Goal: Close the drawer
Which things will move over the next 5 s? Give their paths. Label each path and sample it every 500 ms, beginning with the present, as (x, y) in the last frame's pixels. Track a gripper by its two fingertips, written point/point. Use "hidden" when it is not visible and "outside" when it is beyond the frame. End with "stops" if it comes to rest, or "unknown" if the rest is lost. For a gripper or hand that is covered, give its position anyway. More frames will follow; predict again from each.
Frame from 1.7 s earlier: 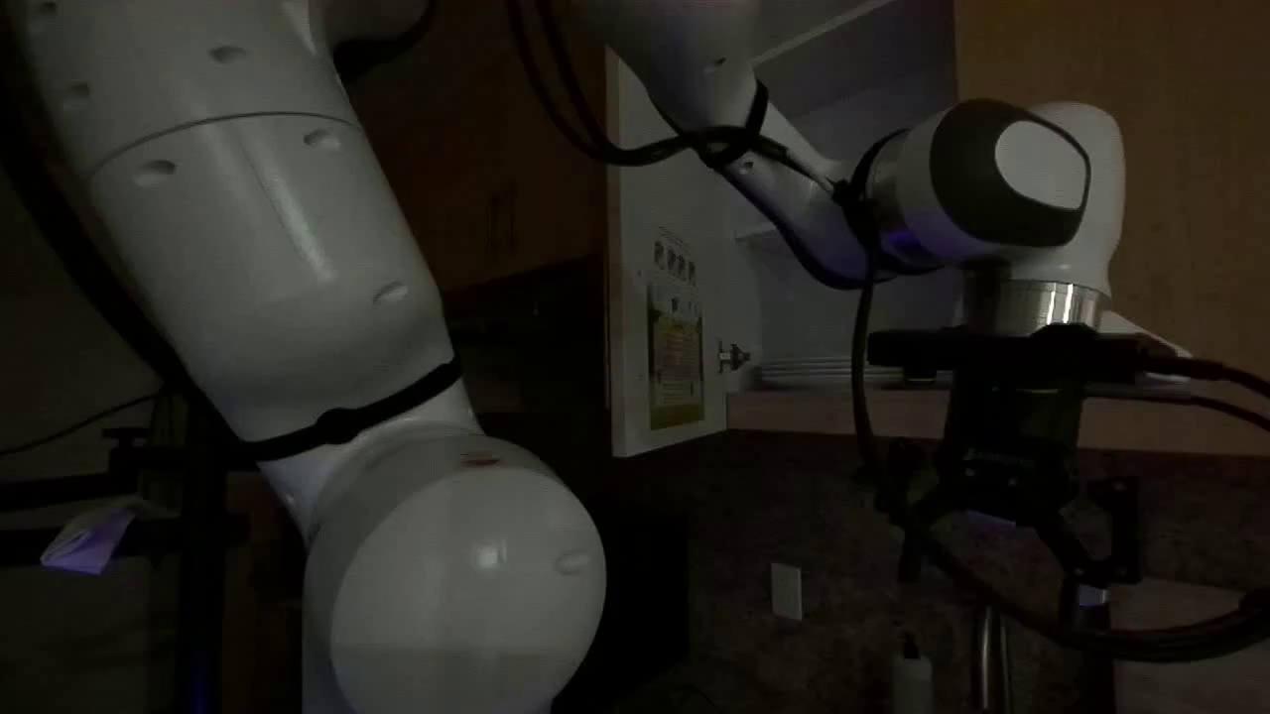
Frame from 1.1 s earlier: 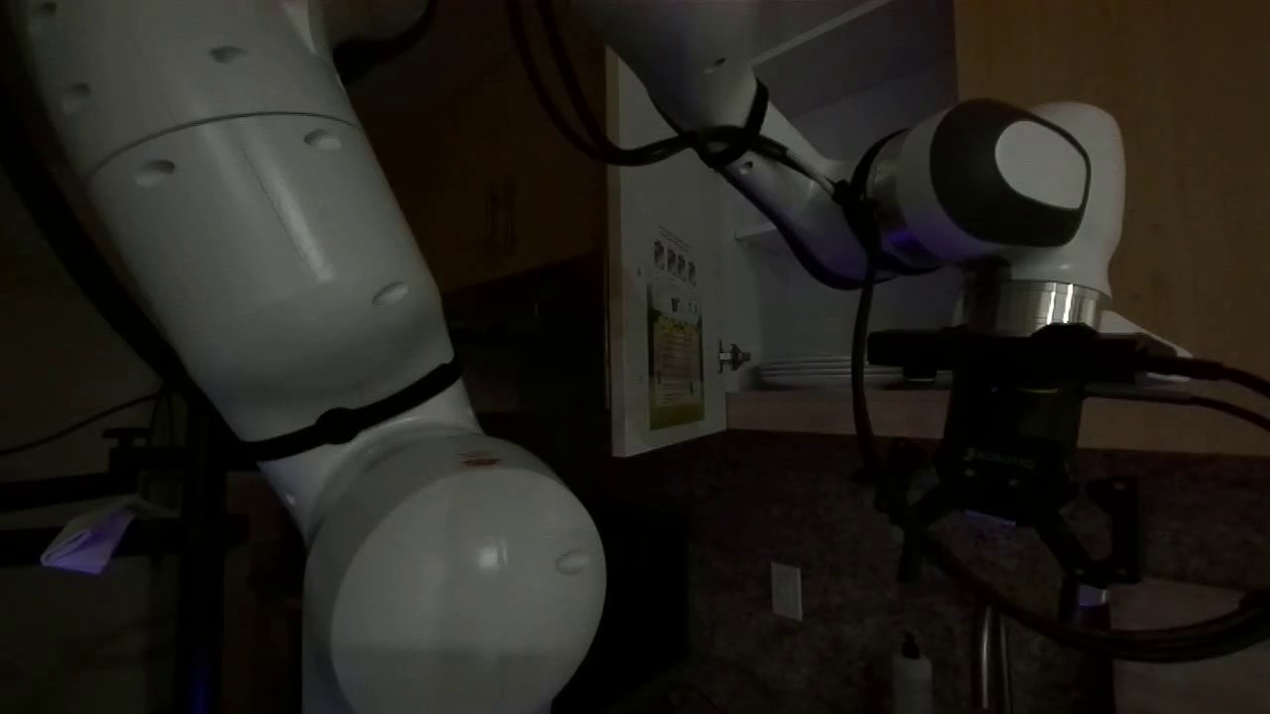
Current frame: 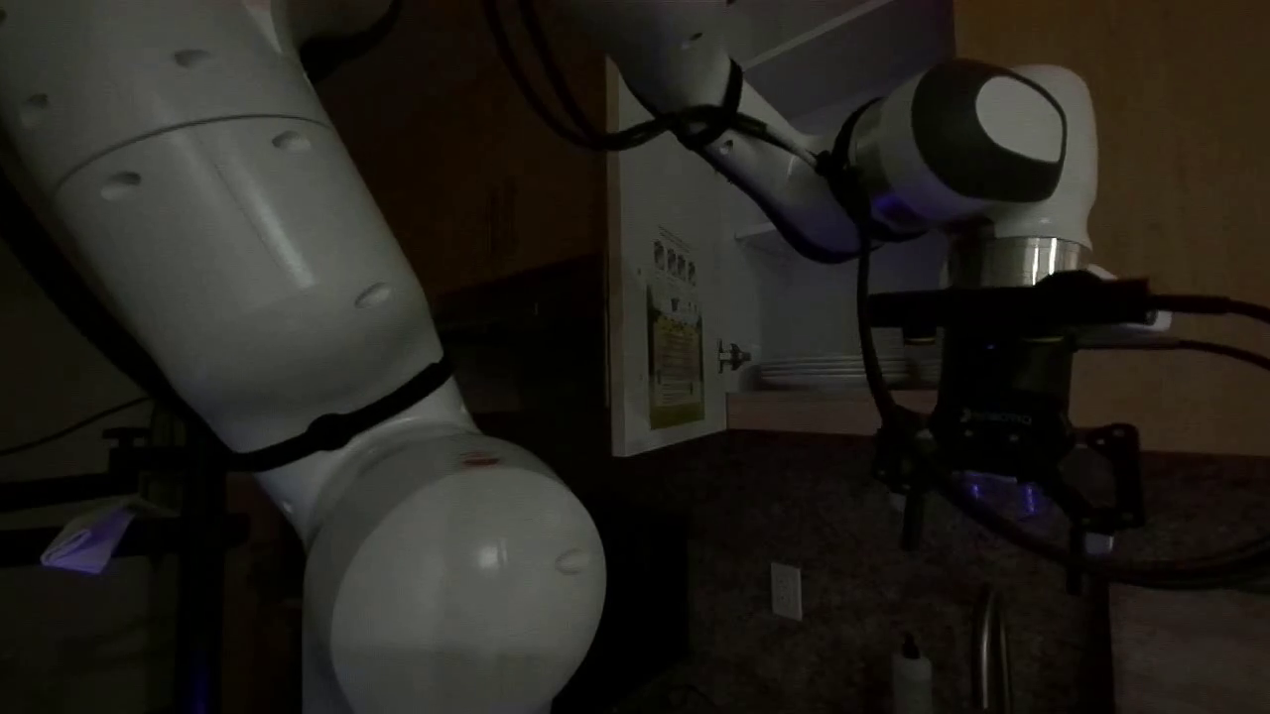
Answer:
gripper: (1071, 593)/(919, 553) (1052, 479)/(898, 470) (988, 369)/(854, 384) (927, 264)/(814, 302) (896, 222)/(797, 268) (845, 223)/(742, 273) (793, 235)/(707, 281) (741, 245)/(706, 265) (705, 224)/(698, 229) (665, 172)/(658, 178) (645, 93)/(639, 100)

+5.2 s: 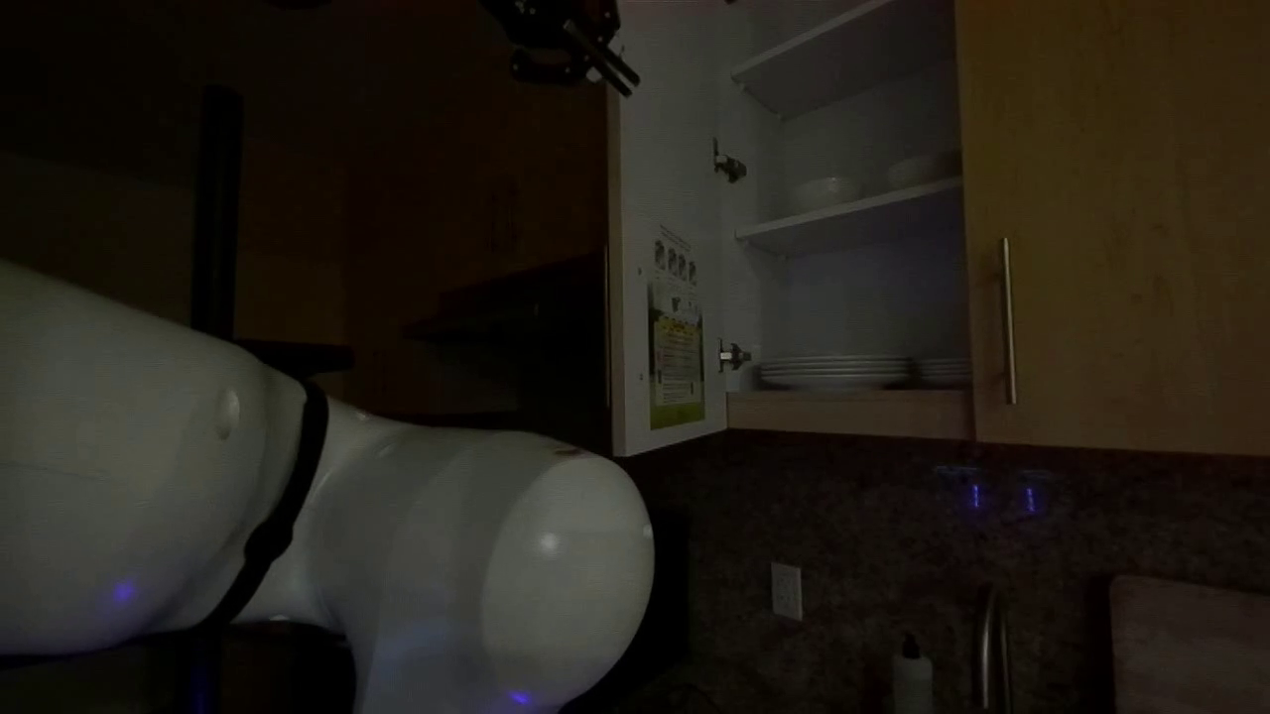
wooden cabinet door: (669, 218) (669, 218) (669, 218) (669, 218) (669, 218) (669, 218) (669, 218) (669, 218) (674, 218) (681, 218) (699, 220)
gripper: (640, 80)/(634, 89) (624, 81)/(619, 87) (641, 165)/(635, 170) (649, 235)/(644, 239) (632, 245)/(627, 249) (584, 257)/(578, 260) (583, 261)/(578, 263) (596, 269)/(591, 272) (613, 252)/(608, 256) (646, 238)/(642, 242) (686, 217)/(682, 221)

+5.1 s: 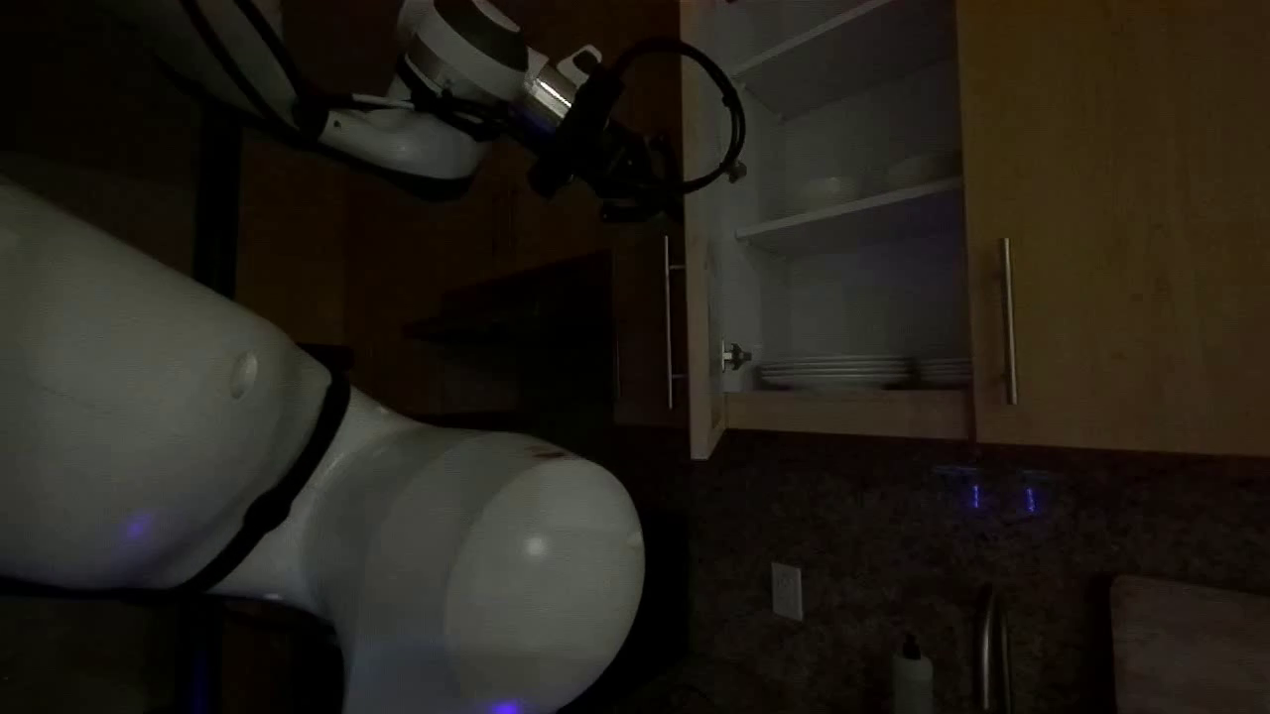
wooden cabinet door: (702, 220) (746, 220) (772, 220) (781, 220) (791, 220) (799, 220) (806, 220) (813, 220) (820, 220) (827, 219) (833, 218)
gripper: (692, 215)/(688, 219) (753, 188)/(750, 193) (815, 177)/(811, 183) (819, 199)/(815, 204) (829, 200)/(824, 204) (837, 199)/(833, 203) (849, 202)/(845, 205) (861, 202)/(856, 206) (873, 204)/(869, 207) (881, 206)/(877, 209) (889, 210)/(884, 212)

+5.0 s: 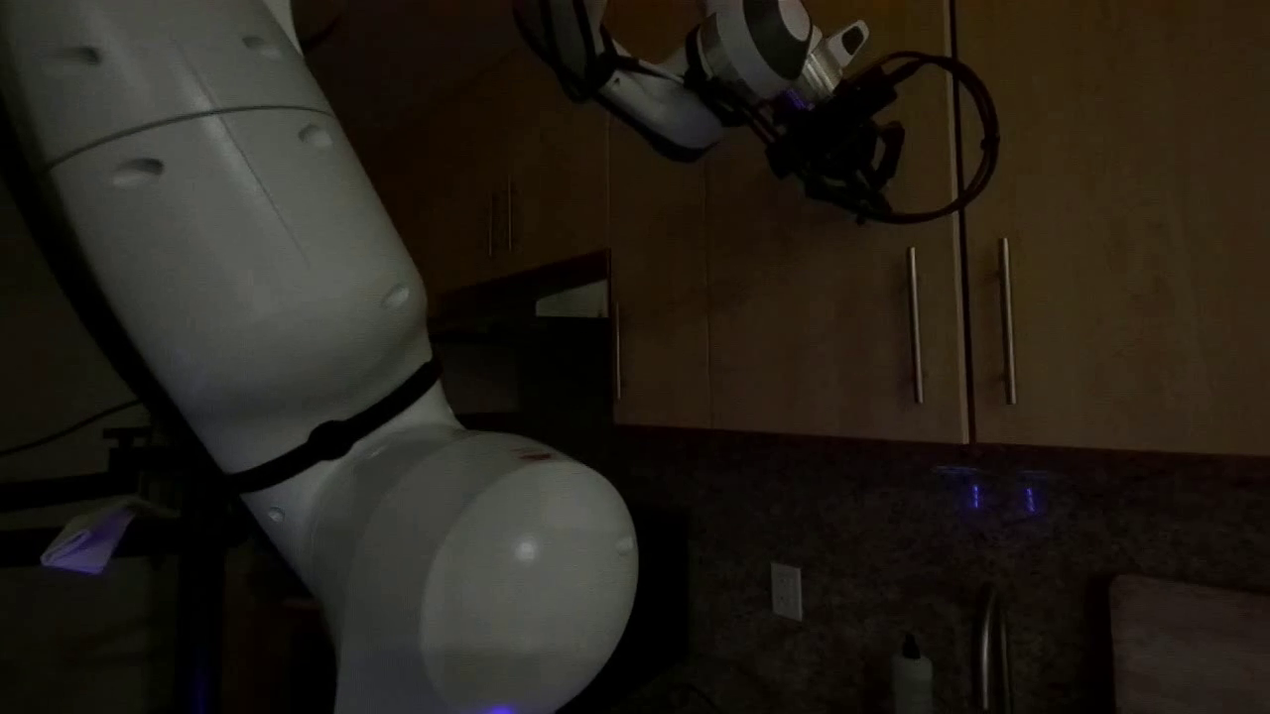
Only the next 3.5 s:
gripper: (889, 210)/(884, 212) (892, 213)/(888, 216) (889, 226)/(884, 228) (886, 235)/(881, 237) (898, 325)/(893, 327) (912, 432)/(906, 433) (879, 470)/(873, 470) (859, 456)/(853, 457)

